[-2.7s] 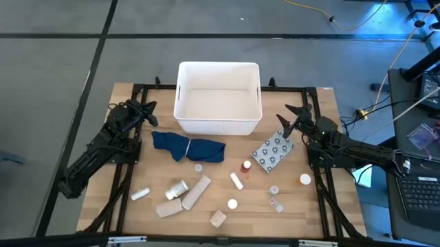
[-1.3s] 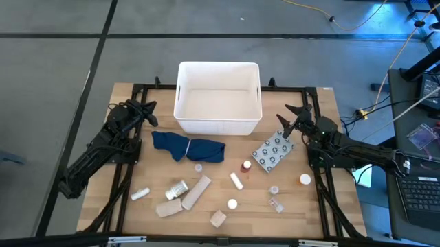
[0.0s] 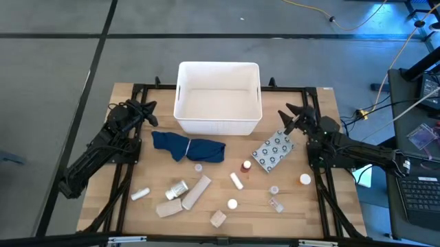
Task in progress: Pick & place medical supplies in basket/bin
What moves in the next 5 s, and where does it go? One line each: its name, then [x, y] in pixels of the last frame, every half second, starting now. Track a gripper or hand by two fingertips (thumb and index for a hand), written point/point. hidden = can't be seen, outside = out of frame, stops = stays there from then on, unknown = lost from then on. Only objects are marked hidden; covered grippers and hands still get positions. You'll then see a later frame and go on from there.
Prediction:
grey patterned packet: [273, 151] [273, 151] [273, 151] [273, 151] [273, 151] [272, 150] [272, 141] [274, 133] [271, 131] [269, 130] [267, 129]
robot's right gripper: [279, 110]/[286, 104] [275, 115]/[281, 106] [280, 123]/[291, 119] [281, 149]/[293, 148] [273, 159]/[284, 161] [272, 158]/[282, 161] [272, 147]/[282, 149] [275, 140]/[285, 139] [274, 137]/[284, 131] [272, 135]/[282, 134] [271, 135]/[278, 130]

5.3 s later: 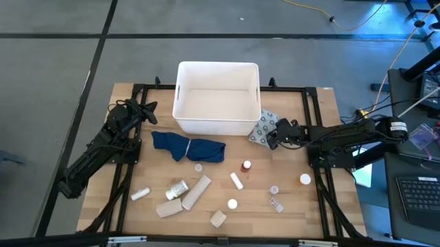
white plastic bin: [217, 98] [216, 98] [214, 98] [212, 99] [205, 99] [199, 100] stops
grey patterned packet: [265, 128] [262, 129] [260, 132] [257, 133] [252, 132] [250, 131] [250, 130] [243, 112] [235, 91] [223, 75] [210, 83]
robot's right gripper: [270, 134]/[276, 130] [269, 133]/[273, 131] [265, 140]/[270, 139] [264, 137]/[272, 137] [255, 135]/[261, 135] [255, 136]/[257, 135] [255, 132]/[257, 132] [264, 118]/[266, 117] [272, 80]/[272, 79] [230, 72]/[230, 72] [217, 81]/[217, 81]

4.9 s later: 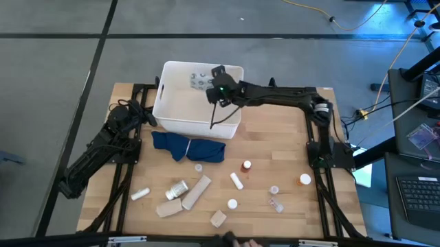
white plastic bin: [199, 100] [208, 99] [213, 99] stops
grey patterned packet: [207, 82] [221, 87] [228, 90] stops
red bottle with white cap: [245, 167] [245, 167] [245, 167] [245, 167] [245, 167] [245, 167] [245, 167] [246, 167] [246, 166] [243, 163] [237, 159]
human hand: [235, 246]/[234, 240] [245, 235]/[245, 225] [248, 228]/[250, 220] [246, 244]/[250, 233] outside outside outside outside outside outside outside
robot's right gripper: [214, 80]/[214, 80] [227, 81]/[227, 81] [233, 82]/[231, 79] [227, 66]/[227, 61] [226, 118]/[226, 112] [247, 144]/[249, 139] [245, 159]/[246, 154] [244, 161]/[246, 155] [244, 167]/[246, 154] [244, 169]/[247, 157] [245, 171]/[247, 160]

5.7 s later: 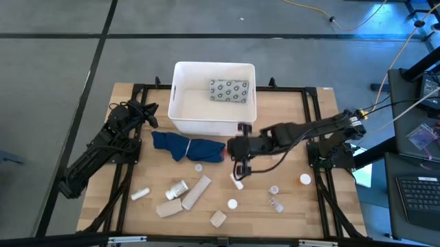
red bottle with white cap: [229, 152] [219, 99] [226, 98] [230, 112] [229, 113] stops
robot's right gripper: [229, 151]/[229, 145] [222, 89]/[224, 83] [226, 93]/[228, 90] [234, 112]/[235, 110] [236, 110]/[238, 106] [237, 100]/[240, 93] [237, 95]/[241, 87] [260, 143]/[267, 136] [295, 167]/[304, 163] [302, 172]/[319, 167] [300, 174]/[318, 171]

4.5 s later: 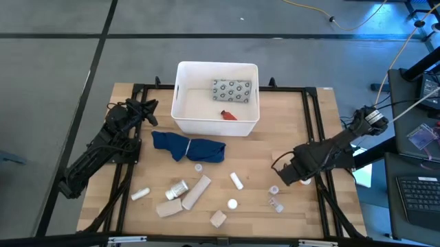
orange pill bottle with white cap: [304, 180] hidden hidden hidden hidden hidden hidden hidden hidden hidden [254, 123]
robot's right gripper: [302, 172]/[319, 167] [300, 174]/[318, 171] [296, 175]/[314, 172] [295, 174]/[313, 173] [294, 179]/[311, 178] [293, 181]/[310, 178] [295, 181]/[312, 179] [294, 182]/[310, 181] [300, 183]/[307, 182] [274, 170]/[281, 168] [247, 126]/[253, 120]

